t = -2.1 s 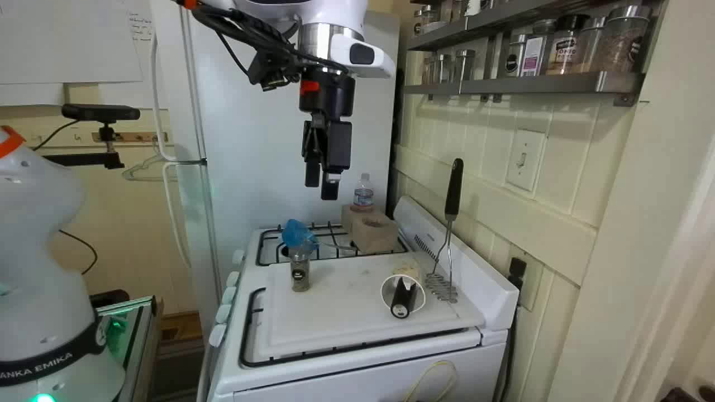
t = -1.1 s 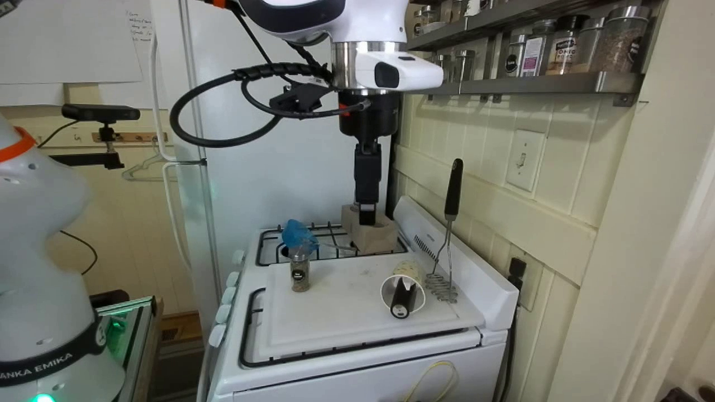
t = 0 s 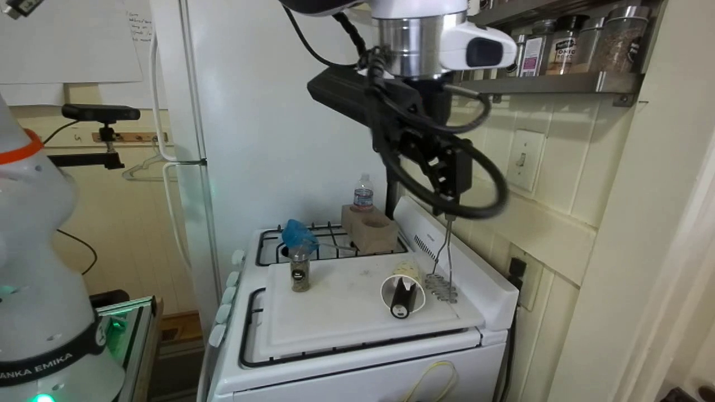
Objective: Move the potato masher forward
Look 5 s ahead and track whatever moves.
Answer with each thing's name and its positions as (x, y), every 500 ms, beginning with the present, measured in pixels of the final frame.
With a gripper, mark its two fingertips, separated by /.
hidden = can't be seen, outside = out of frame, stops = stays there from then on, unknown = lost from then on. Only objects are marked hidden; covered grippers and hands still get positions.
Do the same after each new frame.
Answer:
gripper: (436, 213)/(393, 185) (451, 215)/(405, 187) (447, 199)/(399, 178) (436, 213)/(389, 194) (461, 256)/(416, 233) (470, 251)/(424, 234) (470, 223)/(425, 219) (460, 230)/(416, 227) (463, 229)/(429, 226) (460, 214)/(420, 205) (455, 190)/(433, 186)

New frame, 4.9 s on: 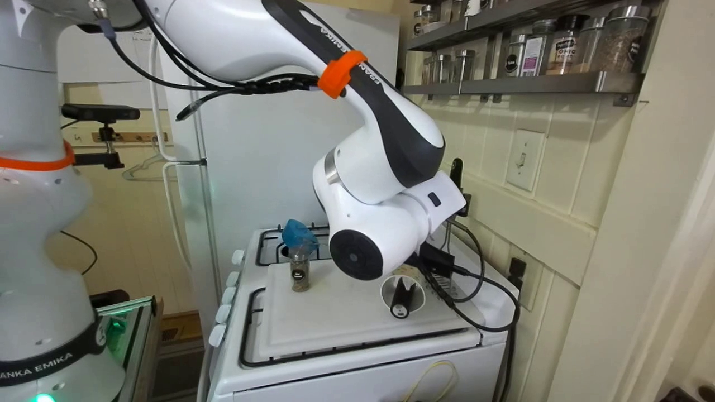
potato masher with black handle: (448, 230) (438, 213) (426, 173) (401, 142) (347, 129) (324, 123) (336, 121) (346, 148) (361, 187) (369, 212) (365, 227)
gripper: (457, 193)/(428, 188) (450, 185)/(438, 183) (454, 118)/(441, 120) (392, 98)/(379, 98) (302, 62)/(288, 64) (297, 79)/(284, 86) (320, 69)/(306, 73) (348, 92)/(333, 90) (382, 136)/(368, 132) (387, 174)/(375, 168) (379, 187)/(368, 182)

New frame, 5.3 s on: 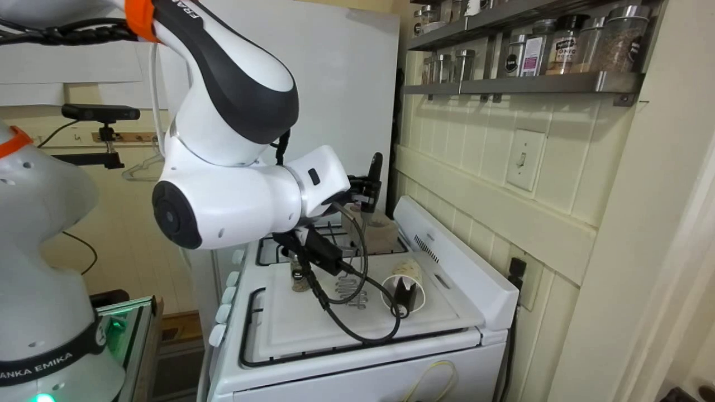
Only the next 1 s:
gripper: (376, 187)/(364, 183) (382, 186)/(353, 176) (393, 192)/(357, 179)

